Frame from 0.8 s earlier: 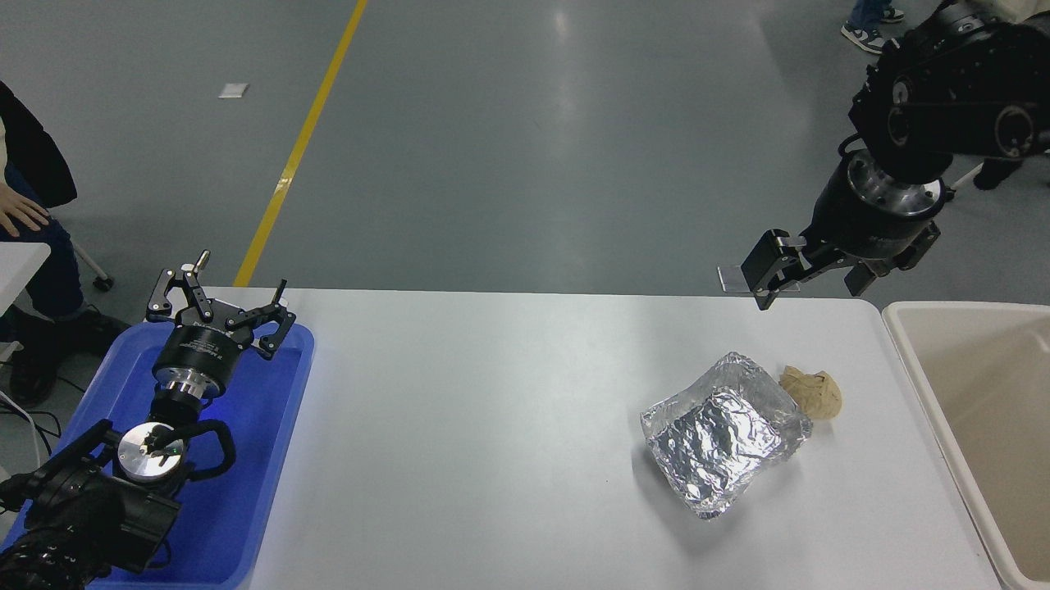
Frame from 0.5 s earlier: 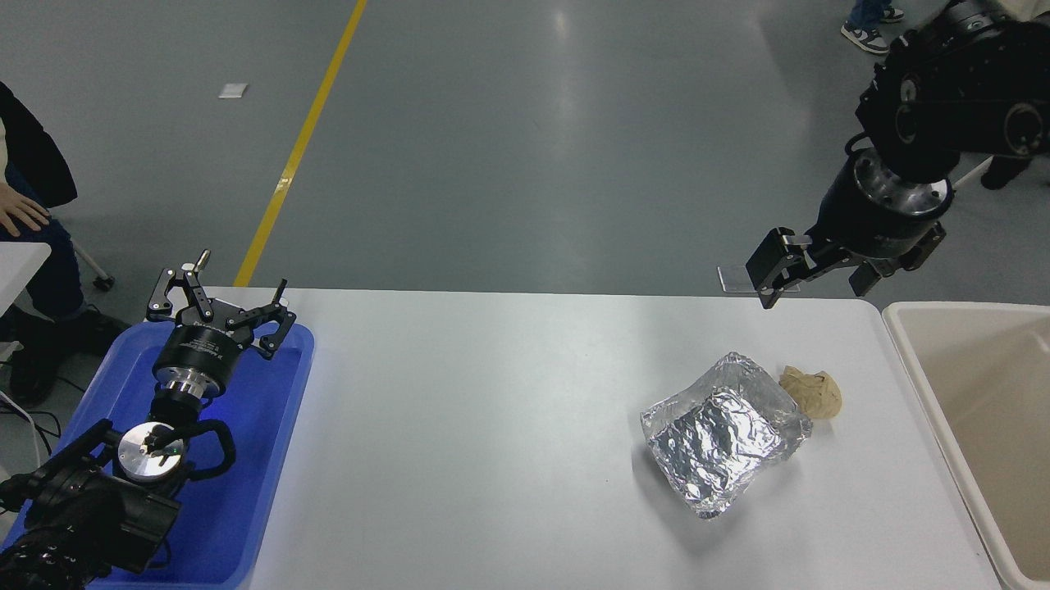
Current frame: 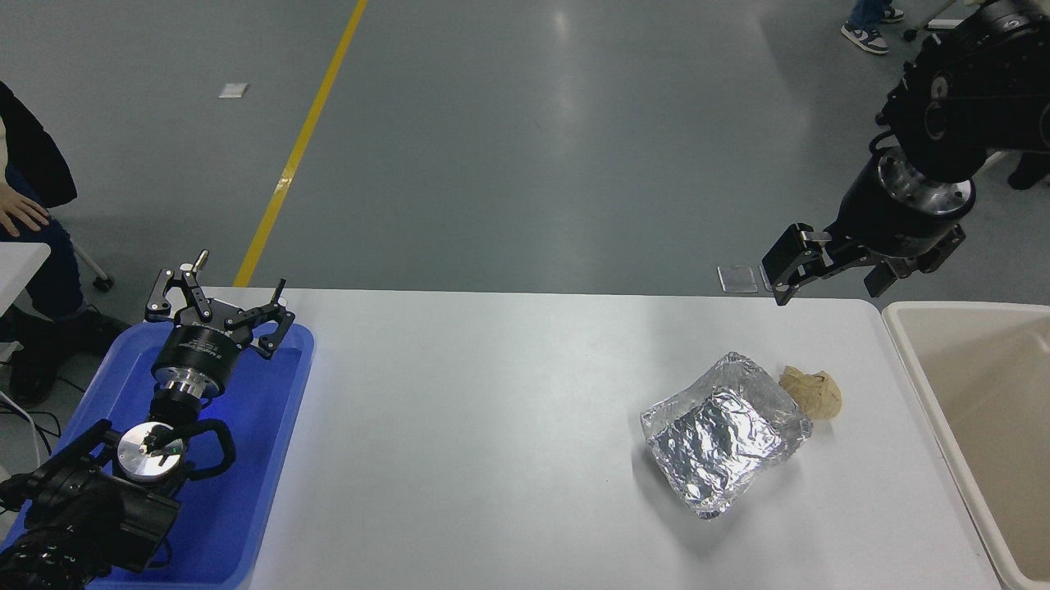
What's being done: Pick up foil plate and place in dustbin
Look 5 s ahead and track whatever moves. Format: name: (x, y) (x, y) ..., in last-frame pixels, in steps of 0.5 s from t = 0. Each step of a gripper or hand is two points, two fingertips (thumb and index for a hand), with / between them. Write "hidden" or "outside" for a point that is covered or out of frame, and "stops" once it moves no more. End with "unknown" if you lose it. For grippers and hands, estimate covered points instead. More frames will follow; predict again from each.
crumpled foil plate: (725, 433) (725, 433) (725, 433) (725, 433) (725, 433) (725, 433) (724, 433) (727, 470) (756, 444) (789, 366) (813, 263)
human hand: (48, 211)/(46, 223) (48, 211)/(46, 223) (51, 213)/(48, 225) (43, 210)/(41, 221) (24, 210)/(22, 221) outside outside outside outside outside outside
robot's right gripper: (785, 294)/(871, 287) (791, 295)/(876, 288) (799, 311)/(882, 307) (780, 357)/(854, 363) (773, 387)/(833, 407) (762, 436)/(819, 463) (761, 450)/(788, 466) (774, 475)/(774, 475) (792, 450)/(792, 450) (833, 325)/(833, 325) (862, 224)/(862, 224)

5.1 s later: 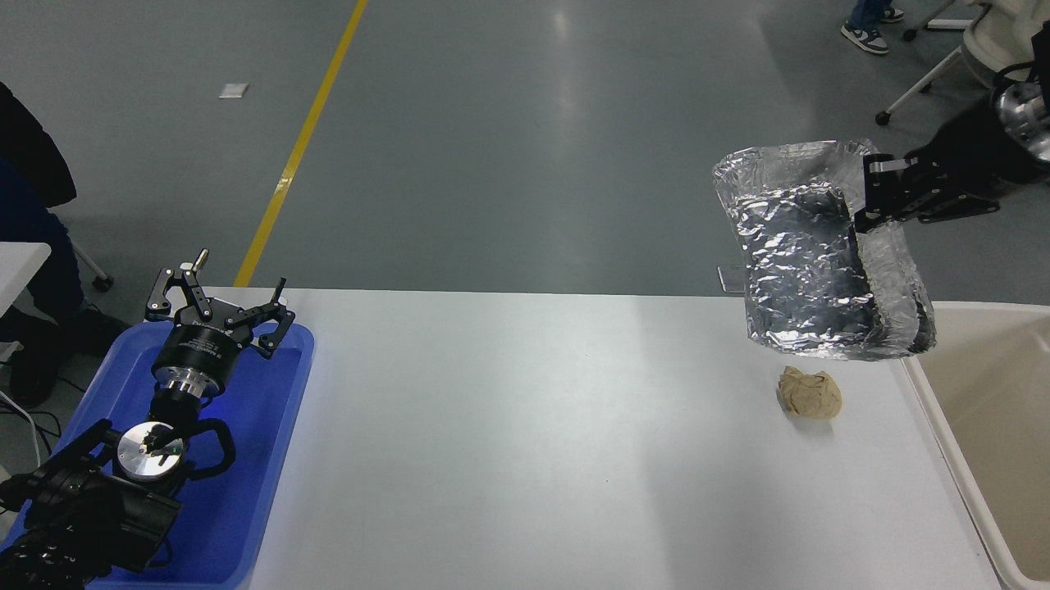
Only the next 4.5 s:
crumpled foil plate: (820, 251) (987, 210) (1033, 306) (1033, 414) (1039, 440) (1021, 479) hidden hidden hidden hidden
robot's right gripper: (878, 218)/(878, 218) outside outside outside outside outside outside (1046, 362)/outside (933, 353)/(1009, 378) (861, 332)/(944, 338)

